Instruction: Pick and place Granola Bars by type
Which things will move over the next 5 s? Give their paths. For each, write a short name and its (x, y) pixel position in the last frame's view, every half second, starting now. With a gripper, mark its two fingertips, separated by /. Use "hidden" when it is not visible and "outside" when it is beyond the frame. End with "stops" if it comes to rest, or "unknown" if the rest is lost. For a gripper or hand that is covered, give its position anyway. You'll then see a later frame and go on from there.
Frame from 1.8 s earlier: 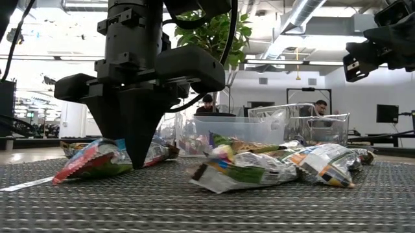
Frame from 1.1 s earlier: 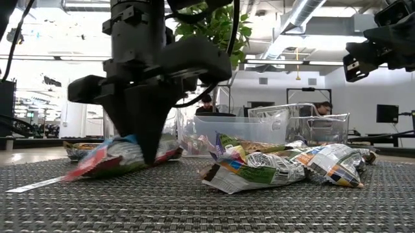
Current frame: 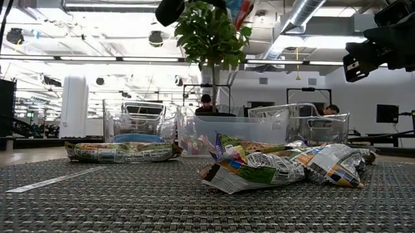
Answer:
red and blue granola bar: (239, 8) (222, 37) (205, 67) (201, 80) (203, 93) (207, 107) (209, 117) (210, 136) (210, 143) stops
robot's left gripper: (240, 14)/(244, 10) (232, 36)/(236, 32) (206, 70)/(209, 68) (206, 77)/(209, 75) (207, 92)/(211, 91) (215, 110)/(219, 109) (216, 111)/(220, 109) (213, 112)/(225, 107) (216, 109)/(235, 102) (245, 75)/(261, 62) (205, 52)/(213, 34)

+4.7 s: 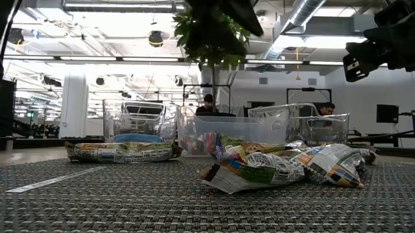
yellow and green granola bar: (123, 152) (123, 152) (123, 152) (123, 152) (123, 152) (123, 152) (127, 142) (134, 125) (138, 115) hidden (249, 4)
robot's left gripper: (247, 53)/(261, 37) (167, 59)/(172, 40) (135, 64)/(138, 46) (135, 95)/(138, 89) (134, 125)/(138, 128) (133, 154)/(136, 158) (132, 163)/(134, 167) (134, 159)/(135, 160) (181, 92)/(184, 89) (259, 3)/outside (260, 1)/outside

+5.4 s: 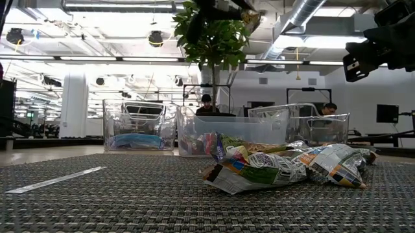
yellow and green granola bar: (246, 10) (267, 17) (275, 4) (277, 1) (278, 1) (283, 0) hidden hidden hidden hidden (281, 0)
robot's left gripper: (254, 18)/(256, 14) (273, 23)/(275, 20) (281, 9)/(283, 5) (284, 6)/(286, 2) (283, 6)/(285, 2) outside outside outside outside outside outside
robot's right gripper: (362, 37)/(348, 46) (362, 37)/(347, 47) (363, 37)/(347, 47) (361, 27)/(348, 41) (336, 30)/(333, 45) (337, 6)/(330, 22) outside/(297, 20) outside/(280, 5) outside outside outside/(271, 5)

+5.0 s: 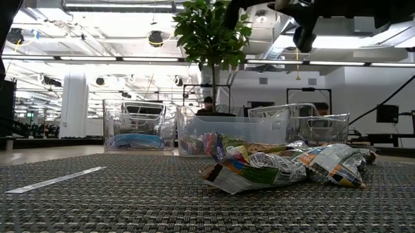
yellow and green granola bar: (281, 0) (288, 25) (294, 50) (296, 71) (296, 92) (297, 112) (298, 126) (298, 139) stops
robot's left gripper: outside (264, 20)/outside (253, 24)/(267, 4) (249, 28)/(264, 8) stops
robot's right gripper: outside/(271, 5) (282, 19)/(281, 25) (289, 63)/(291, 67) (294, 86)/(297, 89) (294, 104)/(298, 106) (298, 117)/(302, 119) (298, 119)/(303, 120) (293, 116)/(306, 122) (284, 91)/(295, 100) (291, 33)/(295, 52) (346, 3)/(332, 30)

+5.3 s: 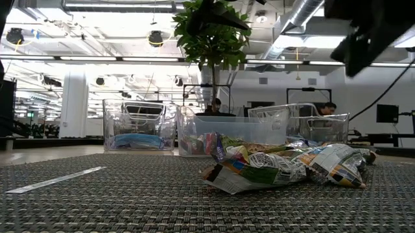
red and green granola bar: (335, 156) (335, 156) (333, 156) (326, 156) (328, 152) (295, 78) (258, 35) (256, 40) (254, 63) (253, 96) (252, 107)
robot's left gripper: (249, 28)/(264, 5) (249, 25)/(265, 1) (244, 8)/outside (242, 3)/outside (246, 8)/outside (245, 10)/outside (245, 11)/outside (238, 14)/outside outside (202, 5)/outside (195, 8)/outside
robot's right gripper: (372, 58)/(352, 75) (362, 129)/(344, 131) (356, 158)/(338, 156) (341, 157)/(335, 156) (346, 151)/(344, 152) (317, 74)/(316, 76) (269, 28)/(270, 31) (260, 28)/(260, 30) (257, 55)/(258, 57) (253, 91)/(254, 93) (253, 96)/(255, 98)

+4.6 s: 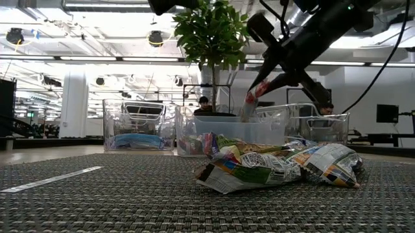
red and green granola bar: (253, 103) (252, 107) (252, 111) (256, 115) (267, 118) (267, 120) (267, 124) stops
robot's left gripper: (199, 6)/outside (195, 8)/outside (194, 8)/outside outside outside outside outside (189, 2)/outside (190, 6)/outside stops
robot's right gripper: (253, 94)/(254, 95) (254, 98)/(255, 99) (250, 96)/(256, 102) (249, 99)/(258, 108) (260, 110)/(271, 118) (261, 109)/(272, 116) (257, 106)/(272, 117) (238, 86)/(252, 101) (232, 58)/(243, 76) (252, 57)/(261, 67) (258, 85)/(267, 91)

